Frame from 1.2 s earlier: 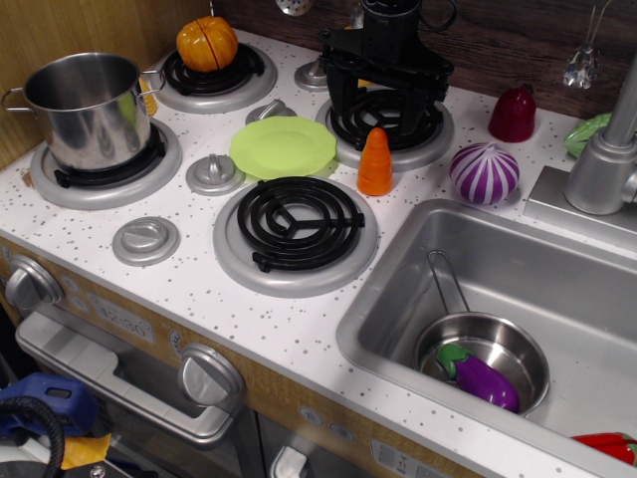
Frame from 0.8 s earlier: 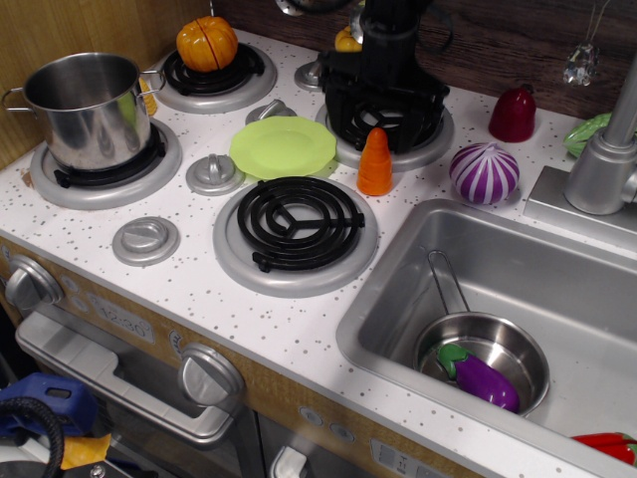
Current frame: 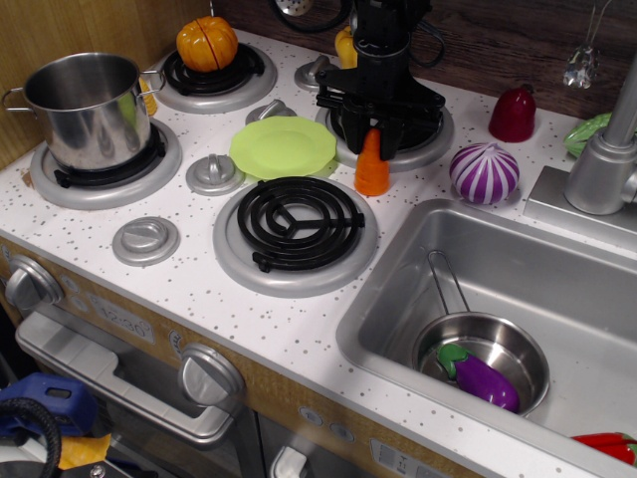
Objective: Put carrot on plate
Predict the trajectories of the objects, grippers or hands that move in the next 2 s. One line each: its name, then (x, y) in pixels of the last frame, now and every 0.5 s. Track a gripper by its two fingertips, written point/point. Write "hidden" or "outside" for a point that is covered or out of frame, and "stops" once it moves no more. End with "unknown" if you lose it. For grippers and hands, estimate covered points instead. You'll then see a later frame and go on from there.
orange toy carrot: (372, 165) (338, 130) (293, 104) (278, 110) (292, 131)
black robot gripper: (356, 152)/(387, 160) (325, 115)/(354, 125) (281, 88)/(306, 100) (264, 96)/(289, 107) (270, 100)/(309, 115)

